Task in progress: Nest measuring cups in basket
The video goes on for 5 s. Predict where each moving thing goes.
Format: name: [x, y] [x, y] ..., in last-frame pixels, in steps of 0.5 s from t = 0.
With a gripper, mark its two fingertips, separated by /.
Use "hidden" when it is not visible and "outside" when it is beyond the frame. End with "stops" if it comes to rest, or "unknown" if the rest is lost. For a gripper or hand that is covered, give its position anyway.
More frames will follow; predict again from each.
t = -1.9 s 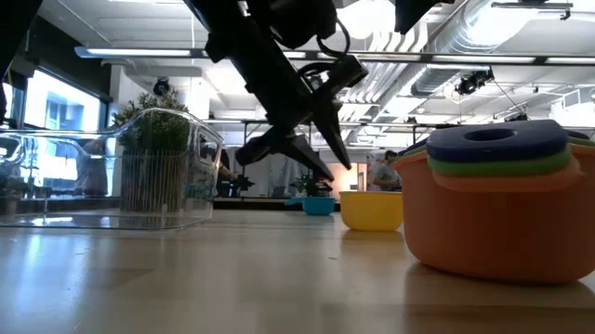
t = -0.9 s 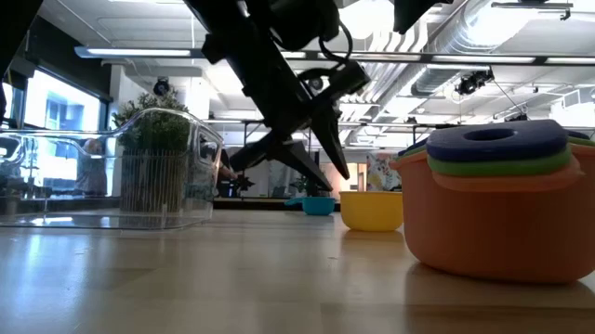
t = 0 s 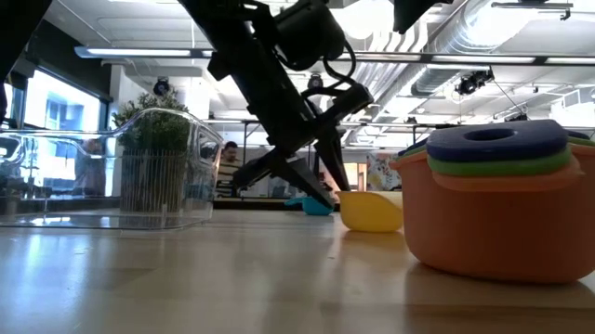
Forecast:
yellow measuring cup: [373, 212] [367, 210] [364, 198] [373, 85] [370, 15] [380, 3] [406, 18] [435, 37] [464, 56] [470, 69] [472, 90]
orange measuring cup: [502, 215] [502, 215] [502, 215] [502, 215] [502, 215] [502, 215] [502, 215] [502, 215] [502, 215] [491, 215] [481, 215]
green measuring cup: [499, 192] [499, 192] [499, 192] [499, 192] [499, 192] [499, 192] [499, 192] [499, 192] [499, 192] [488, 192] [476, 191]
purple measuring cup: [497, 171] [497, 171] [497, 171] [497, 171] [497, 171] [497, 171] [497, 171] [497, 171] [497, 171] [485, 170] [472, 171]
robot's left gripper: [333, 206]/[347, 198] [338, 203]/[342, 201] [341, 197]/[342, 197] [352, 115]/[352, 115] [355, 18]/[355, 17] [361, 3]/[362, 1] [395, 51]/[396, 49] [404, 76]/[406, 74] [423, 109]/[424, 108] [425, 143]/[426, 142] [414, 155]/[416, 153]

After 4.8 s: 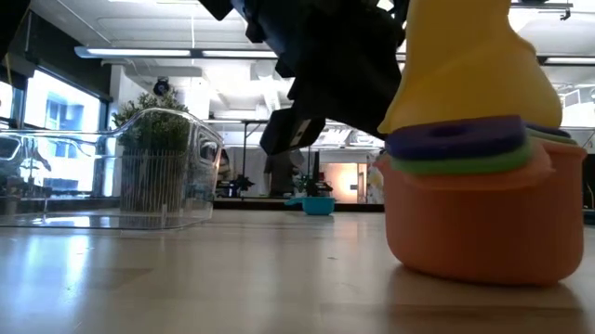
yellow measuring cup: [470, 76] [475, 112] [480, 147] [482, 156] [482, 159] [482, 160] [482, 160] [482, 160] [482, 160] [476, 160] [453, 161]
orange measuring cup: [483, 215] [478, 214] [472, 214] stops
green measuring cup: [479, 191] [472, 192] [465, 192] stops
purple measuring cup: [475, 170] [468, 172] [461, 174] stops
robot's left gripper: [419, 151]/[421, 149] [412, 156]/[420, 147] [404, 124]/[419, 106] [383, 36]/[393, 17] outside outside [196, 7]/outside outside outside outside outside
robot's right gripper: [395, 36]/[401, 38] [395, 36]/[401, 38] [396, 36]/[402, 38] [394, 31]/[400, 34] outside outside outside outside outside outside [543, 219]/outside

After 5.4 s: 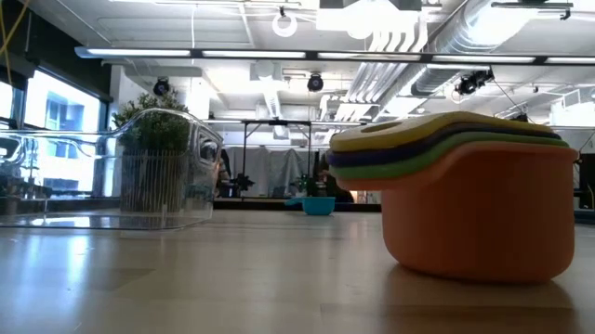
teal measuring cup: [315, 205] [315, 205] [315, 205] [315, 205] [315, 205] [315, 205] [315, 205] [316, 205] [321, 203] [328, 183] [322, 127]
robot's left gripper: outside outside outside [155, 5]/outside [155, 14]/[159, 11] [154, 20]/[158, 17] stops
robot's right gripper: outside [408, 8]/[431, 15] [309, 82]/[319, 85] [302, 106]/[307, 108] [301, 120]/[308, 124] [303, 166]/[310, 168] [308, 191]/[315, 191] [310, 199]/[317, 197] [316, 201]/[317, 201] [324, 175]/[324, 175] [320, 116]/[320, 116]

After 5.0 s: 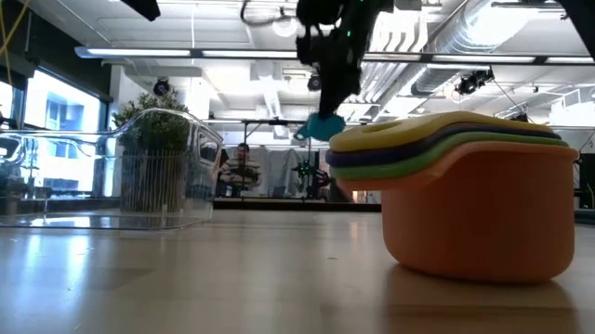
teal measuring cup: [322, 127] [322, 80] [322, 33] [370, 41] [419, 49] [468, 58] [462, 94] [456, 130] [453, 147] stops
orange measuring cup: [472, 212] [472, 212] [472, 212] [472, 212] [472, 212] [472, 212] [480, 212] [487, 212] stops
green measuring cup: [459, 189] [459, 189] [459, 189] [459, 189] [459, 189] [459, 189] [465, 189] [471, 189] stops
purple measuring cup: [456, 174] [456, 174] [456, 174] [456, 174] [456, 174] [456, 174] [461, 174] [466, 174] stops
robot's left gripper: [154, 21]/[158, 18] [154, 19]/[157, 15] [151, 16]/[154, 11] [149, 14]/[155, 8] [154, 19]/[161, 13] [159, 26]/[166, 20] [159, 26]/[166, 20] [159, 26]/[166, 20] [159, 24]/[165, 19] outside outside
robot's right gripper: [320, 116]/[320, 116] [334, 78]/[334, 78] [374, 30]/[374, 30] outside [551, 45]/[551, 45] [570, 104]/[570, 104] [552, 129]/[551, 129] [558, 132]/[527, 125] [452, 46]/[428, 44] [377, 54]/[368, 55] [352, 69]/[351, 72]

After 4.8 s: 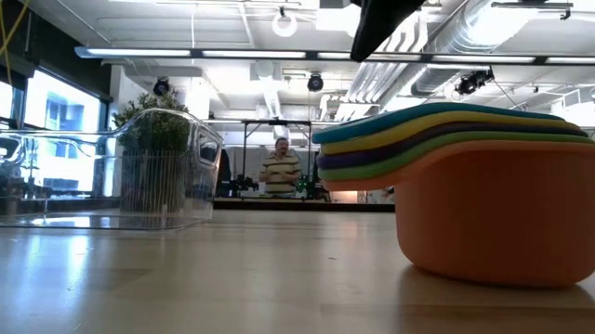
robot's right gripper: [360, 64]/[357, 66] [347, 74]/[348, 77] [352, 73]/[354, 86] stops

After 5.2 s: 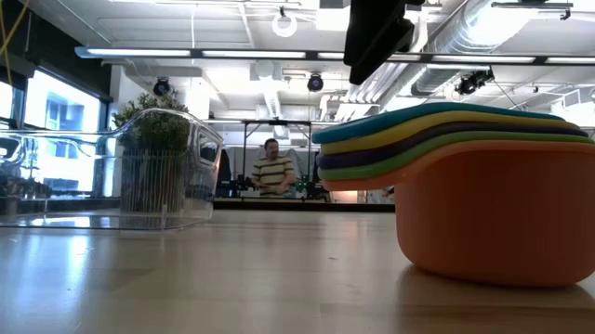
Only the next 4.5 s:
red measuring cup: hidden [23, 105] [111, 83] [201, 81] [253, 102] [305, 123] [306, 181] [303, 188] [312, 198] [313, 212]
robot's left gripper: outside outside [112, 140]/[112, 140] [255, 91]/[255, 91] [307, 82]/[307, 82] [313, 128]/[312, 128] [309, 184]/[309, 184] [309, 195]/[308, 195] stops
robot's right gripper: [352, 71]/[356, 87] [346, 28]/[354, 55] outside outside outside [351, 3]/[365, 3] [359, 27]/[371, 25] [359, 31]/[371, 29] stops

